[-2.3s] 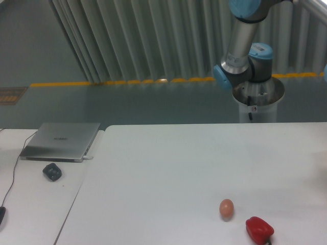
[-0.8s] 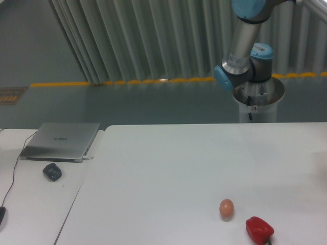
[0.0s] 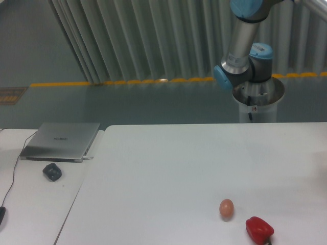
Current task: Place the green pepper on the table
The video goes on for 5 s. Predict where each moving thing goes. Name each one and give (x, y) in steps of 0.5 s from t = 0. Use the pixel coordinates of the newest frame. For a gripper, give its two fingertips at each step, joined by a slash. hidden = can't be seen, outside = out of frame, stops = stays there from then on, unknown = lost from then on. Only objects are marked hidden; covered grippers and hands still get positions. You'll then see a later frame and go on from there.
green pepper: hidden hidden (326, 173) (305, 183) (293, 190) (276, 193) (265, 195) (266, 200) stops
gripper: outside outside outside (311, 184)/(304, 175) (302, 191)/(295, 182) (281, 194)/(275, 185) (271, 196)/(265, 185) (276, 200)/(264, 178) (282, 201)/(270, 179) (303, 198)/(290, 176) outside/(316, 173)

